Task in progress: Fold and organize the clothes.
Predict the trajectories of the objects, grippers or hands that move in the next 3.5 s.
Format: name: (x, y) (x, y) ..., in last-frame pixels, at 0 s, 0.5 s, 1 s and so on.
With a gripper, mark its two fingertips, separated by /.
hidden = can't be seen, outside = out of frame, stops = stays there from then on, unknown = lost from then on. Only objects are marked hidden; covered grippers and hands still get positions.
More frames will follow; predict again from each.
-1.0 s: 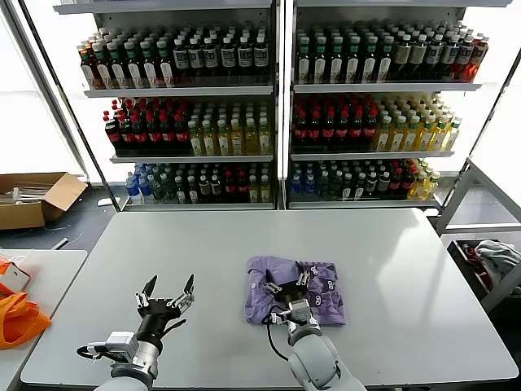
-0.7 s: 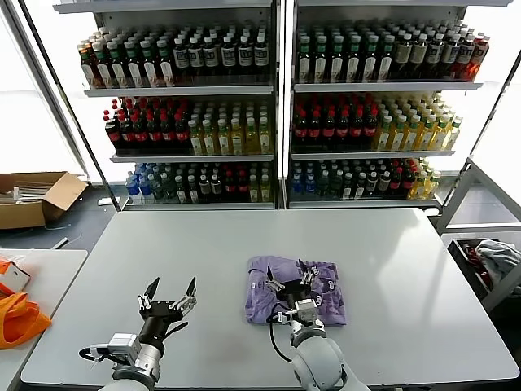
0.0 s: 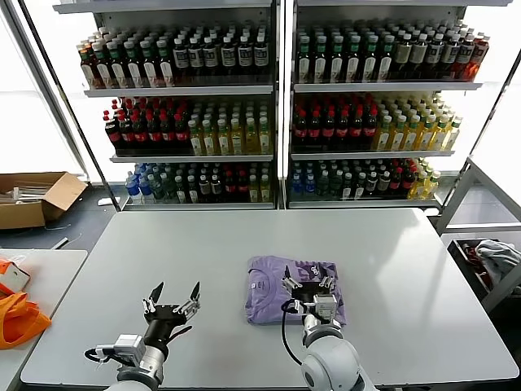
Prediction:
robot's left gripper: (165, 282)/(199, 281) (168, 284)/(201, 284) (167, 285)/(201, 285) (166, 280)/(200, 280) (163, 273)/(199, 273) stops
robot's right gripper: (318, 267)/(286, 268) (314, 275)/(283, 274) (316, 282)/(285, 281) (322, 270)/(290, 271) (350, 273)/(315, 276) (387, 265)/(350, 269) (396, 257)/(360, 261) (396, 255)/(360, 259)

